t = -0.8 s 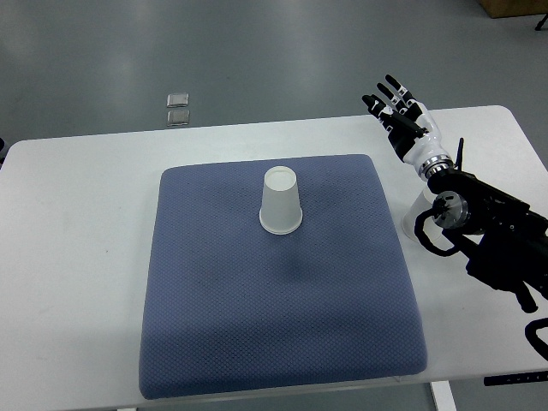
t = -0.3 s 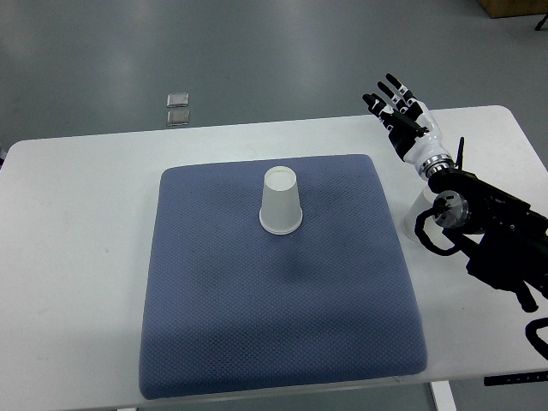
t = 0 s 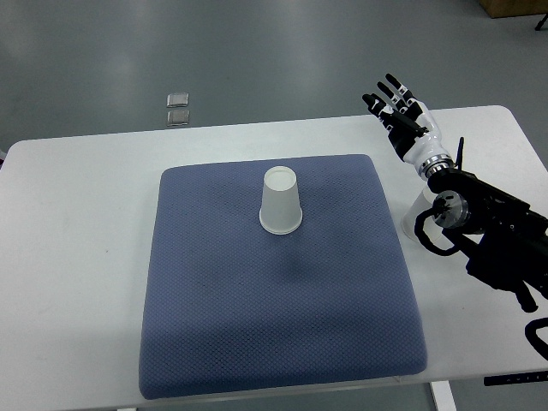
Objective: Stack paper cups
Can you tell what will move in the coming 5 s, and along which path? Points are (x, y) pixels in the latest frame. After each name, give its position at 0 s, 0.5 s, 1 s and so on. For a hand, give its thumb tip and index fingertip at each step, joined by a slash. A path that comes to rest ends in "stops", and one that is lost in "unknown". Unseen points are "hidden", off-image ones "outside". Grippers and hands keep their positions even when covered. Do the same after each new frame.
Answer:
white paper cup: (427, 213) (427, 213) (427, 213) (427, 213) (427, 213) (427, 213) (427, 213) (427, 213) (427, 213) (427, 208) (418, 173)
five-fingered robot hand: (383, 110)/(389, 75) (383, 110)/(389, 74) (395, 84)/(403, 43) (416, 131)/(406, 91) (438, 177)/(408, 138) (459, 223)/(411, 185) (449, 226)/(401, 189) (441, 227)/(398, 196) (437, 226)/(404, 206) (432, 218)/(408, 201) (423, 183)/(399, 168)

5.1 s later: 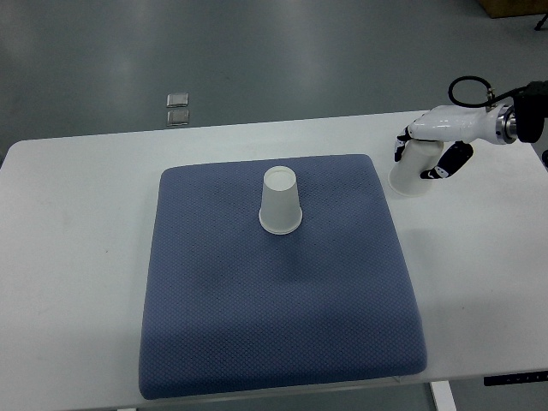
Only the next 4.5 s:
white paper cup: (416, 165) (359, 151) (318, 145) (303, 151) (287, 158) (289, 165) (282, 181) (282, 199) stops
five-fingered robot hand: (421, 176)/(396, 160) (366, 160)/(337, 147) (327, 152)/(295, 142) (311, 158)/(279, 149) (295, 164)/(264, 155) (298, 172)/(269, 163) (303, 186)/(248, 161) (310, 181)/(251, 151) (336, 136)/(303, 99) (363, 91)/(354, 46)

